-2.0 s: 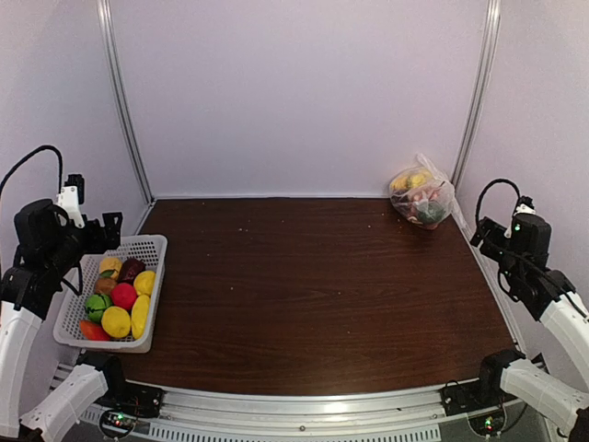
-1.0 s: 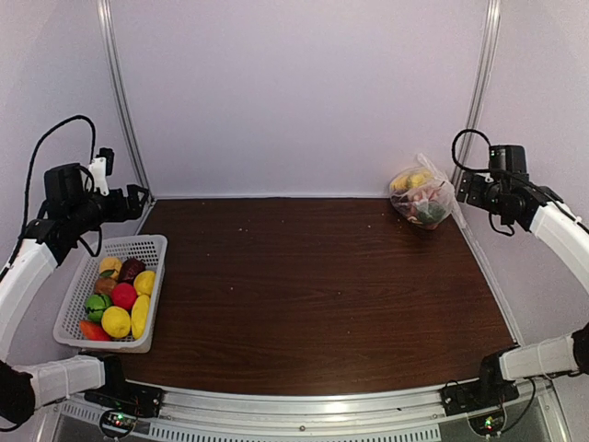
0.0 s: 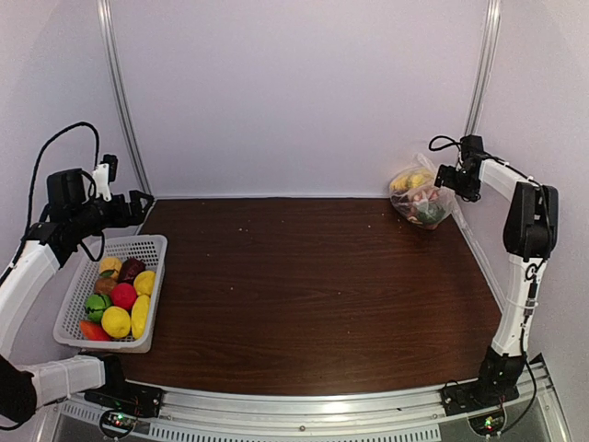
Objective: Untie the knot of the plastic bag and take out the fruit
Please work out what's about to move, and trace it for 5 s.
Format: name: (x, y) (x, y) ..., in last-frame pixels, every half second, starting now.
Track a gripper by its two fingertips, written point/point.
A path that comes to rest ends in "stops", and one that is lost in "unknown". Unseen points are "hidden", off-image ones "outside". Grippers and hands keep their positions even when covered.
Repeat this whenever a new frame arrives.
clear plastic bag of fruit: (421, 194) (420, 194) (418, 192) (416, 182) (413, 173) (371, 221) (330, 268) (298, 312) (302, 325) (306, 331) (309, 331)
robot's left gripper: (124, 202)/(152, 199) (128, 204)/(155, 201) (128, 204)/(156, 201) (129, 204)/(156, 201) (130, 204)/(157, 201) (132, 207)/(158, 204) (143, 208)/(168, 207) (156, 209)/(181, 212) (164, 212)/(188, 216) (178, 216)/(201, 224) (257, 231)/(272, 249)
robot's right gripper: (438, 183)/(463, 194) (427, 188)/(445, 198) (434, 190)/(435, 191) (435, 166)/(436, 166) (438, 143)/(438, 144) (397, 150)/(398, 150) (341, 240)/(342, 239) (303, 292)/(304, 291) (320, 315)/(321, 314) (319, 328)/(338, 311) (352, 310)/(379, 295)

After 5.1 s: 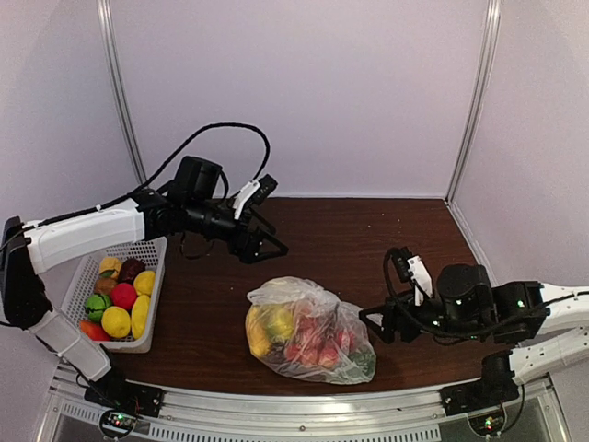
clear plastic bag of fruit: (309, 331) (309, 331) (309, 331) (310, 331) (309, 323) (304, 308) (304, 322) stops
robot's left gripper: (274, 232)/(286, 252) (289, 276)/(298, 291) (288, 277)/(295, 288) (291, 281)/(294, 287) (292, 280)/(292, 280) (268, 281)/(268, 281) (271, 299)/(274, 302) (270, 240)/(287, 256) (266, 240)/(278, 256) (274, 255)/(283, 268) (285, 279)/(292, 294)
robot's right gripper: (360, 316)/(385, 303) (363, 340)/(382, 331) (363, 339)/(377, 332) (362, 339)/(370, 336) (367, 320)/(367, 320) (362, 291)/(362, 291) (362, 303)/(375, 298) (325, 267)/(356, 258) (307, 290)/(331, 281) (312, 292)/(320, 288) (317, 295)/(317, 295)

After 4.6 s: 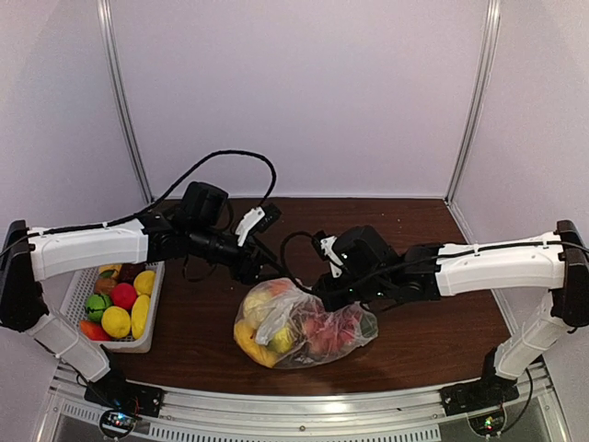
robot's left gripper: (277, 261)/(285, 274) (286, 280)/(293, 295) (291, 292)/(295, 301) (293, 296)/(293, 296) (292, 289)/(292, 289) (290, 287)/(290, 287) (285, 278)/(285, 278) (281, 276)/(281, 276) (284, 279)/(284, 279) (284, 280)/(284, 280) (286, 267)/(297, 284)
robot's right gripper: (314, 291)/(316, 290) (316, 294)/(316, 294) (317, 293)/(317, 293) (318, 292)/(318, 292) (326, 289)/(326, 289) (330, 295)/(330, 295) (335, 292)/(335, 292) (333, 296)/(341, 294) (317, 282)/(338, 279) (315, 288)/(326, 286) (319, 286)/(320, 286)

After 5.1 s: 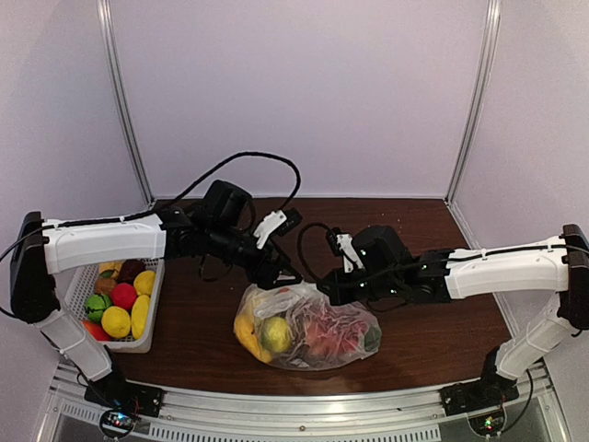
robot's left gripper: (290, 264)/(301, 281) (298, 275)/(308, 290) (298, 281)/(303, 288) (301, 285)/(301, 285) (302, 284)/(302, 284) (302, 283)/(302, 283) (298, 278)/(298, 278) (291, 271)/(291, 272) (285, 265)/(285, 265) (288, 269)/(288, 269) (291, 273)/(291, 273)
robot's right gripper: (319, 286)/(319, 286) (318, 285)/(318, 285) (318, 285)/(318, 285) (318, 285)/(318, 285) (324, 285)/(324, 285) (330, 285)/(330, 285) (334, 283)/(334, 283) (341, 280)/(341, 280) (346, 279)/(346, 279) (342, 278)/(355, 277) (329, 260)/(346, 257)

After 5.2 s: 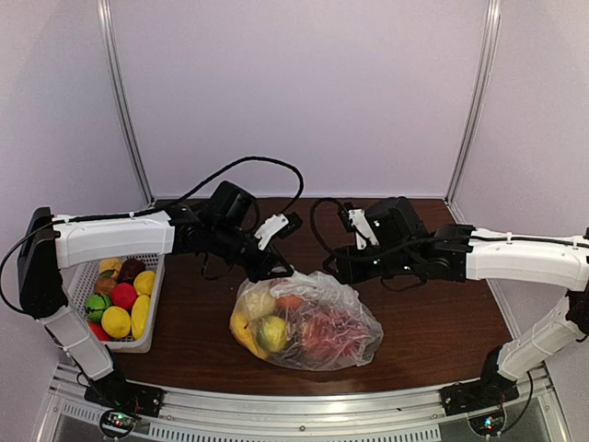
robot's left gripper: (291, 273)/(291, 273) (291, 273)/(291, 273) (291, 273)/(291, 273) (290, 271)/(290, 271) (288, 263)/(288, 263) (287, 256)/(287, 257) (284, 260)/(284, 260) (293, 272)/(293, 272) (293, 272)/(293, 272) (293, 272)/(293, 272) (291, 267)/(292, 267)
robot's right gripper: (324, 266)/(341, 262) (311, 276)/(330, 270) (320, 273)/(325, 271) (326, 273)/(326, 273) (334, 267)/(334, 266) (342, 266)/(342, 266) (352, 270)/(354, 269) (343, 252)/(356, 250) (321, 267)/(339, 263) (318, 272)/(330, 269) (329, 263)/(329, 263)

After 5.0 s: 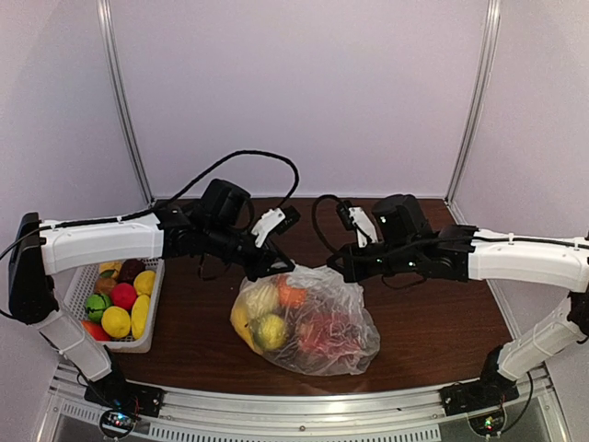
clear plastic bag of fruit: (305, 321) (305, 316) (303, 311) (303, 313) (303, 314) (303, 315) (303, 315) (303, 314) (303, 308) (304, 300) (302, 297)
robot's left gripper: (291, 267)/(292, 267) (290, 260)/(290, 260) (276, 248)/(286, 257) (290, 224)/(299, 241) (312, 254)/(316, 266) (310, 262)/(313, 271) (312, 266)/(312, 266) (309, 262)/(309, 262) (297, 246)/(297, 246) (278, 227)/(278, 227) (277, 223)/(277, 223)
robot's right gripper: (329, 262)/(329, 262) (339, 255)/(339, 255) (347, 250)/(347, 250) (341, 255)/(341, 255) (339, 254)/(339, 254) (337, 256)/(337, 256) (337, 256)/(337, 256) (345, 255)/(345, 255) (355, 254)/(355, 254) (367, 250)/(367, 250) (360, 234)/(382, 233)

